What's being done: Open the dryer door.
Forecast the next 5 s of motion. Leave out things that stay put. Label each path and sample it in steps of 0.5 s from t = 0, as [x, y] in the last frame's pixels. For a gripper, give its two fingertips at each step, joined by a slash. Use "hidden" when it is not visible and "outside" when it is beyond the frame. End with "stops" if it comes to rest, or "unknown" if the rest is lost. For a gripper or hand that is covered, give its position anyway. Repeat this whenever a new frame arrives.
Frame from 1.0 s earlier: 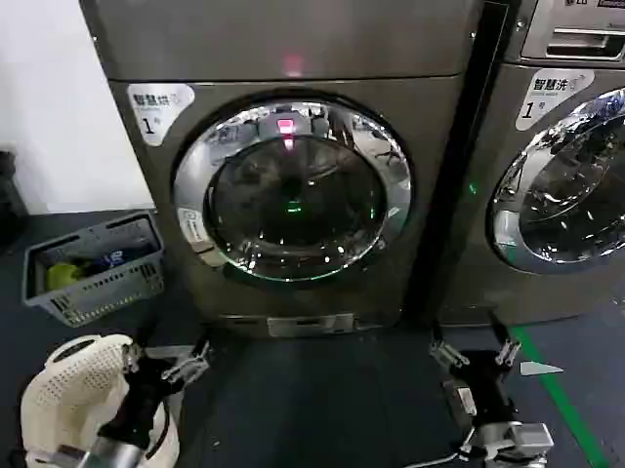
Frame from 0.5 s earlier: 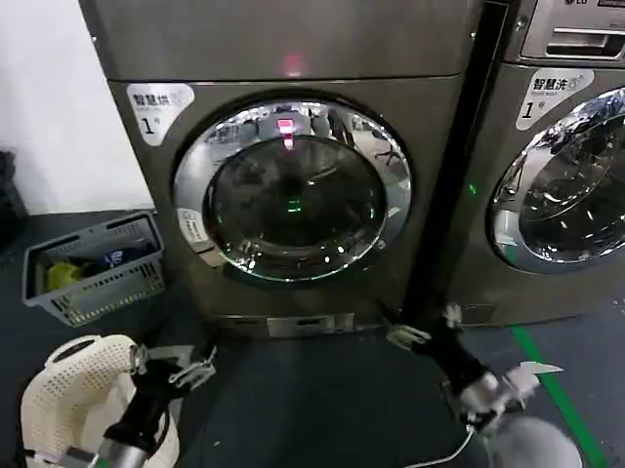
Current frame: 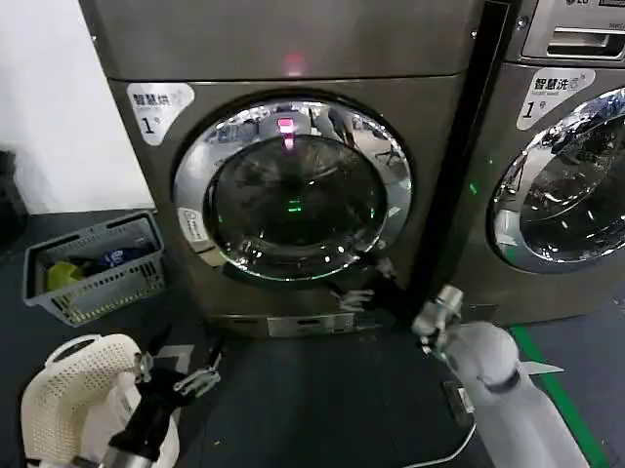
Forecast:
round chrome-rimmed glass dryer door: [293, 191] [293, 191] [293, 191] [293, 191] [292, 193] [289, 202] [288, 216] [296, 236] [309, 254] [337, 272] [385, 291]
left gripper: [170, 326]/[226, 335] [172, 327]/[227, 341] [173, 329]/[228, 346] [171, 329]/[224, 346] [162, 326]/[216, 341] [135, 320]/[185, 333] [125, 304]/[170, 319] [138, 286]/[176, 305] [181, 275]/[209, 302] [242, 275]/[264, 312] [311, 287]/[330, 331]
right gripper: [322, 282]/[357, 251] [264, 268]/[297, 236] [211, 259]/[242, 223] [184, 263]/[212, 218] [173, 263]/[202, 217] [179, 298]/[201, 244] [194, 329]/[210, 266] [223, 374]/[229, 299] [272, 397]/[261, 326] [360, 373]/[346, 315] [492, 310]/[500, 265]

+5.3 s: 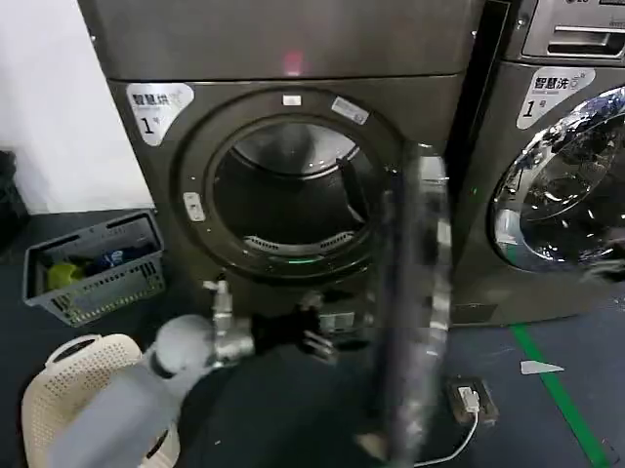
round chrome-rimmed glass dryer door: [413, 302] [508, 301] [525, 271] [522, 237] [521, 225] stops
left gripper: [353, 294]/[370, 343] [414, 298]/[436, 347] [470, 276]/[498, 325] [491, 259]/[523, 304] [499, 250]/[531, 292] [475, 244]/[506, 291] [405, 268]/[430, 330] [280, 322]/[298, 385] [159, 320]/[166, 381] [131, 335]/[127, 391] [103, 350]/[89, 400]

